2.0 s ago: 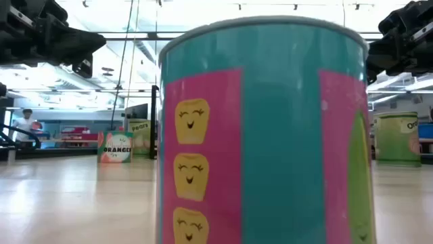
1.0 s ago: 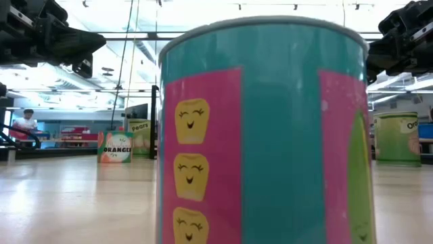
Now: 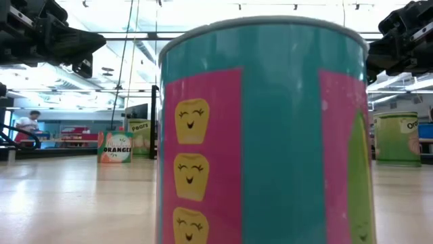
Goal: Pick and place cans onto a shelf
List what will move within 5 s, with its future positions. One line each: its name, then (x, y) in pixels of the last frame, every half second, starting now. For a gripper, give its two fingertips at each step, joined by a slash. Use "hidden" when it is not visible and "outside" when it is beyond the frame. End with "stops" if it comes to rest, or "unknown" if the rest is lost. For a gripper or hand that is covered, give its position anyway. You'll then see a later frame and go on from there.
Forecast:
robot's left gripper: (105, 42)/(102, 39) (105, 42)/(102, 39) (105, 42)/(102, 40) (105, 42)/(102, 39) (105, 42)/(102, 40) (105, 42)/(102, 39) (105, 42)/(102, 40) (110, 35)/(108, 33) (116, 3)/outside (143, 6)/(145, 4) (141, 51)/(148, 43)
robot's right gripper: (344, 53)/(341, 56) (340, 22)/(339, 24) (293, 1)/(293, 4) (263, 10)/(257, 26) (277, 46)/(252, 75) (277, 86)/(253, 97) (278, 110)/(254, 120) (241, 53)/(230, 69) (235, 93)/(232, 96) (236, 109)/(229, 112) (238, 96)/(232, 99)

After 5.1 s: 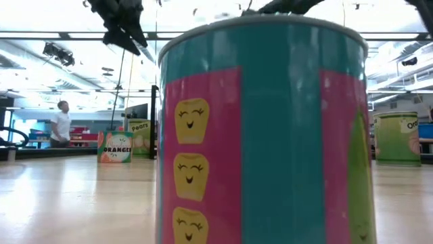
green pears can: (140, 139) (140, 139) (140, 139) (140, 139) (140, 139) (140, 139) (140, 139) (140, 139) (140, 139) (133, 120) (122, 88)
robot's left gripper: (142, 57)/(149, 49) (140, 94)/(138, 88) (140, 116)/(137, 112) (141, 116)/(139, 112) (139, 109)/(137, 105) (128, 116)/(131, 112) (133, 107)/(133, 105) (141, 115)/(139, 112) (145, 128)/(143, 127) (132, 124)/(130, 123) (130, 75)/(132, 71)
robot's right gripper: (241, 83)/(235, 86) (259, 14)/(257, 24) (260, 9)/(260, 21) (260, 13)/(261, 24) (261, 14)/(262, 25) (268, 20)/(267, 30) (262, 17)/(263, 27) (263, 21)/(265, 30) stops

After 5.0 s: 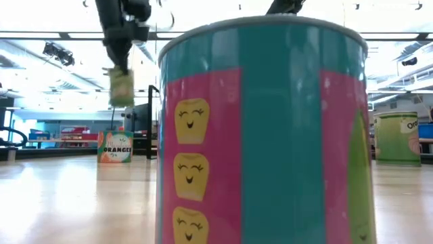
green pears can: (122, 88) (173, 47) hidden hidden hidden hidden hidden hidden hidden hidden hidden
robot's left gripper: (130, 75)/(132, 71) (181, 38)/(187, 31) (215, 82)/(221, 79) (224, 106)/(230, 105) (225, 111)/(231, 110) (226, 111)/(232, 110) (218, 93)/(224, 91) (199, 109)/(204, 105) (212, 112)/(218, 111) (199, 92)/(204, 89) (206, 54)/(211, 47)
robot's right gripper: (263, 21)/(265, 30) (271, 40)/(272, 49) (276, 60)/(278, 68) (274, 59)/(278, 68) (273, 57)/(278, 67) (268, 53)/(274, 65) (264, 51)/(270, 62) (262, 50)/(268, 61) (261, 49)/(268, 61) (283, 59)/(294, 68) (317, 75)/(334, 81)

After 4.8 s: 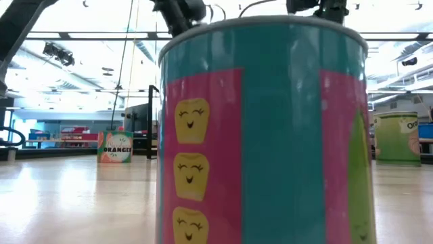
tall green oranges can: (397, 139) (397, 139) (397, 139) (397, 139) (397, 139) (397, 139) (391, 134) (382, 127) hidden hidden hidden
robot's left gripper: (199, 73)/(205, 68) (208, 28)/(212, 21) outside outside outside outside outside outside outside outside outside
robot's right gripper: (314, 69)/(332, 76) (316, 93)/(326, 97) (309, 99)/(315, 102) (337, 81)/(343, 85) (370, 89)/(387, 92) (380, 115)/(399, 115) (382, 124)/(401, 124) (340, 71)/(361, 84) (250, 27)/(269, 44) (252, 62)/(270, 66) (270, 92)/(286, 91)

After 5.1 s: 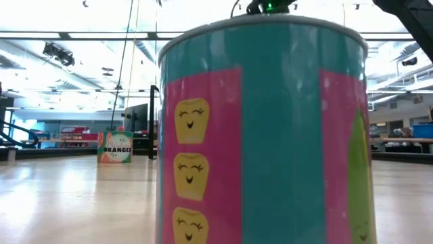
robot's right gripper: (269, 97)/(286, 96) (263, 110)/(282, 111) (256, 87)/(277, 91) (257, 14)/(276, 28) outside/(275, 9) outside/(286, 1) outside outside outside outside outside

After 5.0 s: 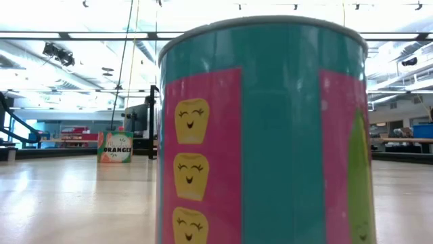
robot's left gripper: outside outside outside (196, 101)/(203, 90) (194, 123)/(196, 120) (201, 126)/(205, 123) (194, 121)/(204, 118) (148, 32)/(148, 13) (123, 21)/(132, 9) (111, 42)/(120, 38) (120, 41)/(130, 38)
robot's right gripper: outside outside outside outside outside outside outside outside (217, 50)/(234, 66) (214, 94)/(242, 100) (219, 105)/(248, 111)

